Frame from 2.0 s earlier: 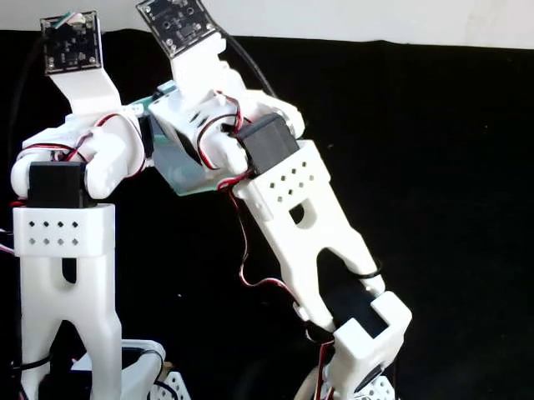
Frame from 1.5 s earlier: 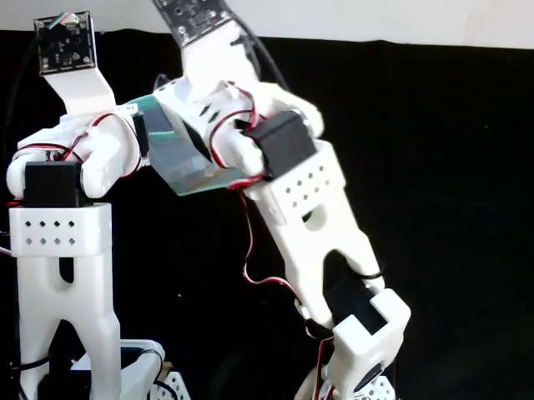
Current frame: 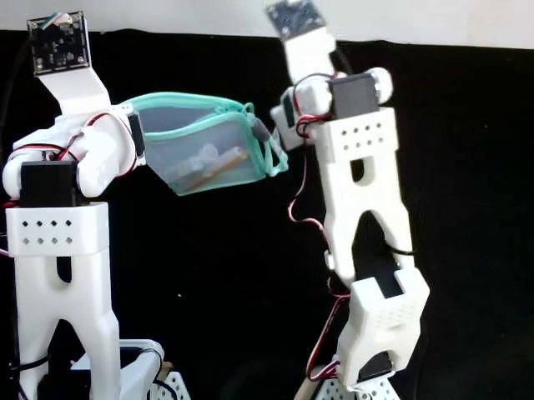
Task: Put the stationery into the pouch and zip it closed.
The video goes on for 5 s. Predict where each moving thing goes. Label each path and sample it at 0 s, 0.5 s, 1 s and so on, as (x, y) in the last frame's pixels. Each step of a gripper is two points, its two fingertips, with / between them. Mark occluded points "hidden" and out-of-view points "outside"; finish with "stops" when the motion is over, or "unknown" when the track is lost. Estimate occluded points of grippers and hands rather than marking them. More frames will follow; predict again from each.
left gripper: (117, 122)/(113, 117) (117, 122)/(113, 117) (117, 122)/(113, 117) (115, 121)/(111, 116) (112, 121)/(108, 116) (108, 121)/(104, 116) stops
right gripper: (284, 123)/(317, 114) (268, 144)/(296, 124) (259, 151)/(281, 129) (258, 144)/(274, 128) (260, 132)/(270, 123) (257, 126)/(263, 120) (249, 123)/(256, 118) (253, 97)/(260, 90) (259, 78)/(266, 71) (210, 98)/(218, 92) (218, 95)/(225, 88)

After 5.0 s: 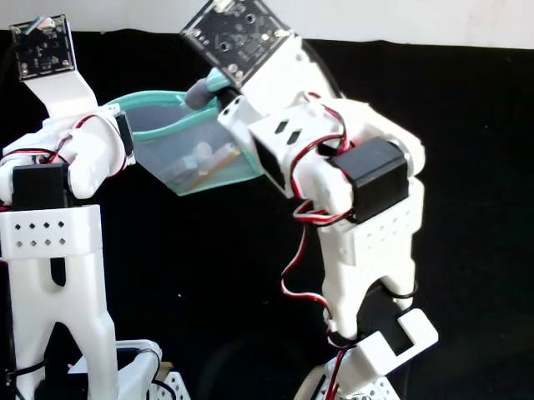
translucent zipper pouch with teal trim: (189, 139) (186, 139) (186, 138) (186, 138) (186, 138) (186, 138) (186, 138) (188, 139) (202, 144) (243, 151) (252, 162)
left gripper: (106, 122)/(102, 117) (106, 122)/(102, 117) (106, 122)/(102, 117) (106, 122)/(102, 117) (106, 122)/(102, 117) (106, 122)/(102, 117) (106, 122)/(102, 117) (106, 121)/(102, 116) (127, 119)/(123, 114) (180, 115)/(175, 110) (193, 102)/(187, 98)
right gripper: (218, 95)/(225, 88) (221, 139)/(229, 131) (219, 155)/(243, 127) (207, 158)/(244, 127) (192, 160)/(235, 134) (184, 150)/(220, 135) (190, 148)/(203, 142) (208, 136)/(218, 131) (223, 132)/(237, 124) (221, 102)/(245, 91) (225, 98)/(249, 87)

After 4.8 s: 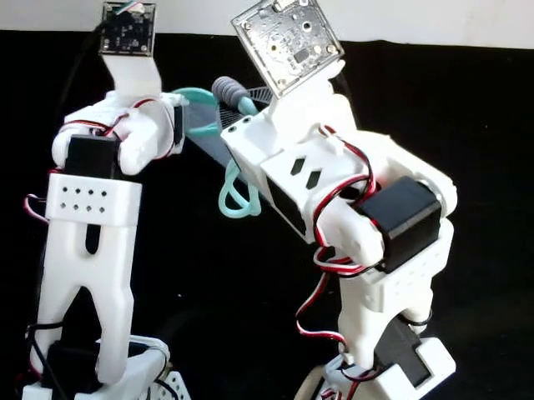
translucent zipper pouch with teal trim: (244, 152) (264, 176) (224, 157) (253, 175) (222, 166) (214, 165) (210, 165) stops
left gripper: (177, 111)/(172, 106) (216, 88)/(210, 86) (202, 61)/(195, 61) (206, 71)/(138, 65) (194, 102)/(124, 90) (181, 127)/(110, 106) (165, 142)/(100, 111) (157, 156)/(106, 111) (154, 143)/(111, 95) (155, 132)/(119, 87) (162, 132)/(134, 95)
right gripper: (220, 102)/(244, 90) (232, 93)/(255, 82) (237, 88)/(261, 78) (234, 91)/(258, 80) (225, 87)/(247, 76) (206, 93)/(225, 83) (200, 100)/(218, 90) (203, 107)/(220, 97) (205, 110)/(223, 100) (211, 111)/(228, 101) (220, 109)/(235, 99)

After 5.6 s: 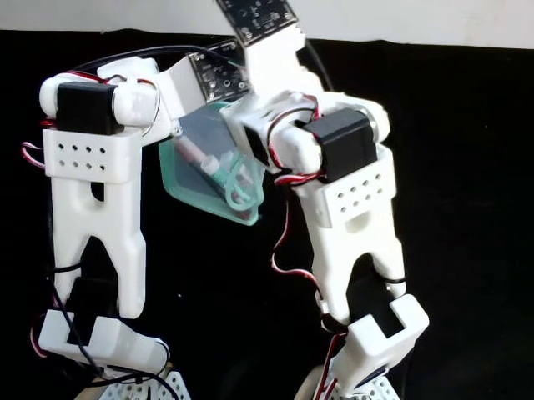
translucent zipper pouch with teal trim: (212, 162) (201, 121) (194, 116) (173, 118) (161, 119) (160, 119) (159, 119) (159, 119) stops
left gripper: (169, 132)/(153, 106) (154, 106)/(149, 101) (153, 104)/(148, 99) (129, 104)/(124, 99) (114, 103)/(109, 98) (114, 102)/(109, 97) (114, 100)/(109, 95) (114, 100)/(109, 95) (114, 100)/(109, 95) (112, 102)/(107, 97) (108, 103)/(103, 98)
right gripper: (231, 107)/(244, 97) (230, 101)/(244, 92) (259, 84)/(272, 76) (317, 81)/(346, 74) (328, 87)/(366, 82) (266, 109)/(304, 102) (205, 131)/(243, 123) (169, 138)/(205, 131) (144, 141)/(178, 133) (142, 135)/(167, 129) (140, 128)/(154, 123)

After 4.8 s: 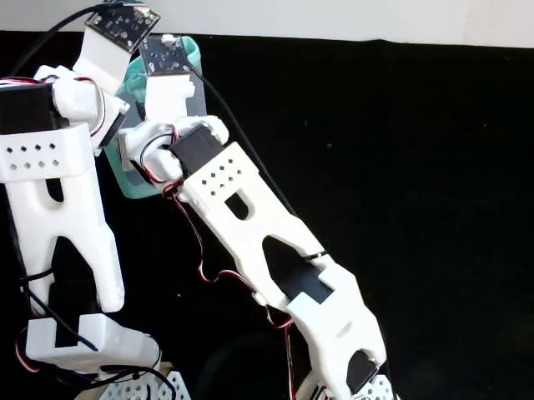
translucent zipper pouch with teal trim: (156, 121) (153, 122) (152, 122) (157, 121) (165, 120) (173, 120) (174, 119) (177, 119) (181, 119) (176, 119) (159, 115)
left gripper: (110, 103)/(105, 98) (104, 103)/(99, 98) (104, 103)/(99, 98) (114, 104)/(109, 99) (126, 107)/(121, 102) (139, 109)/(133, 104) (140, 109)/(135, 104) (143, 109)/(138, 104) (147, 110)/(142, 105) (138, 108)/(133, 103) (117, 98)/(112, 93)
right gripper: (140, 132)/(161, 126) (138, 123)/(149, 118) (139, 112)/(150, 107) (160, 93)/(170, 89) (201, 73)/(210, 69) (242, 53)/(251, 50) (284, 44)/(292, 42) (316, 40)/(324, 38) (343, 38)/(350, 37) (359, 48)/(376, 50) (355, 70)/(392, 77)

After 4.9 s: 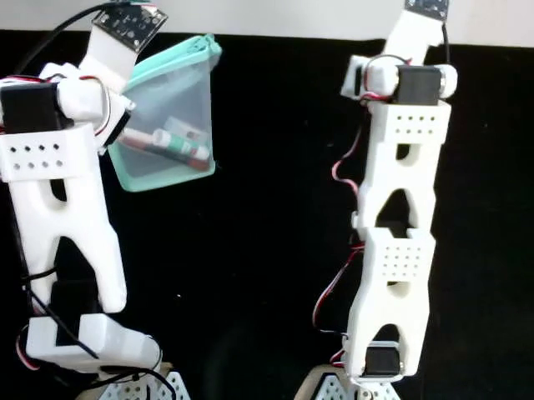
translucent zipper pouch with teal trim: (160, 118) (153, 106) (173, 128) (192, 149) (184, 198) (163, 233) stops
left gripper: (115, 102)/(110, 97) (124, 82)/(118, 78) (182, 122)/(177, 117) (241, 162)/(236, 157) (269, 193)/(245, 162) (254, 189)/(224, 151) (212, 159)/(199, 144) (118, 173)/(110, 169) (80, 222)/(73, 219) (102, 234)/(96, 232) (119, 227)/(113, 226)
right gripper: (360, 70)/(398, 78) (335, 72)/(370, 76) (345, 101)/(384, 104) (355, 131)/(397, 133) (360, 149)/(406, 150) (334, 154)/(366, 152) (309, 153)/(325, 151) (320, 171)/(329, 169) (337, 199)/(346, 196) (333, 215)/(342, 214) (325, 223)/(333, 222)

